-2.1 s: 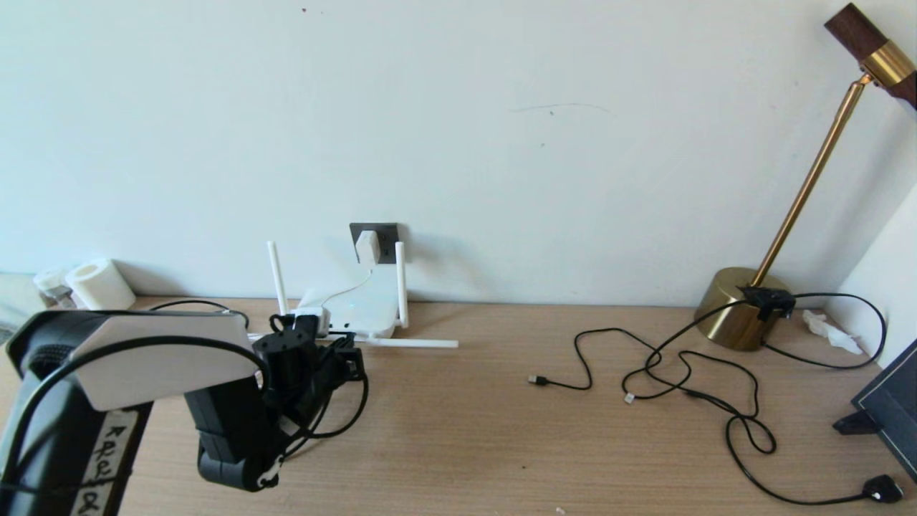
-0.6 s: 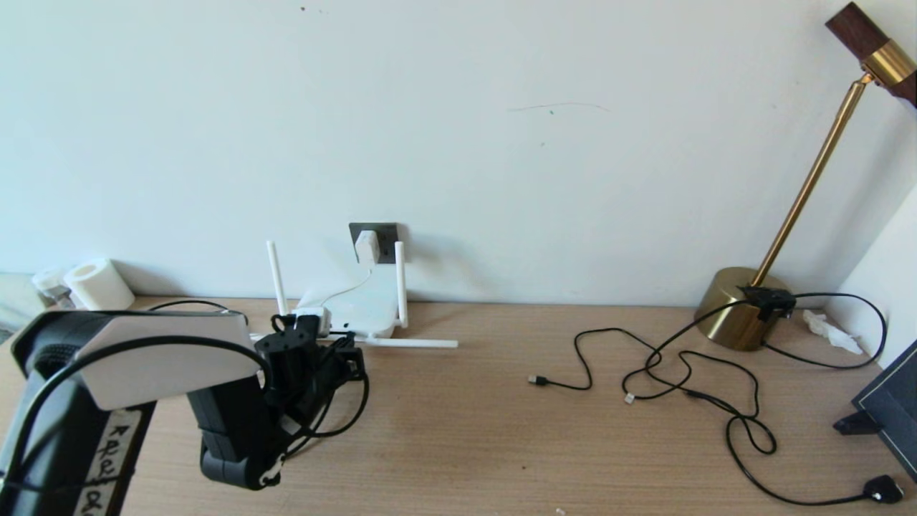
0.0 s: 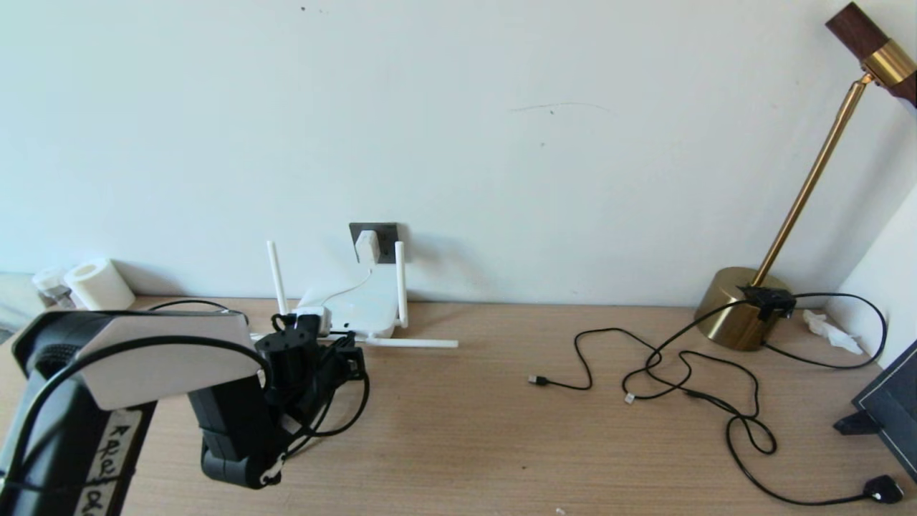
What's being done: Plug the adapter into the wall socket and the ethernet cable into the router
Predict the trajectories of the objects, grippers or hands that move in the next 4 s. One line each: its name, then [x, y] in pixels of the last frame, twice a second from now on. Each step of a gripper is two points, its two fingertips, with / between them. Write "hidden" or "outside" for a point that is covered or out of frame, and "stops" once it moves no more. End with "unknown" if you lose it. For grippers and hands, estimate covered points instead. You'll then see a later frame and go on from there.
black robot gripper: [348, 333]/[355, 335] [349, 331]/[357, 334] [348, 333]/[362, 337] [321, 310]/[334, 314] [293, 288]/[305, 291] outside outside outside outside

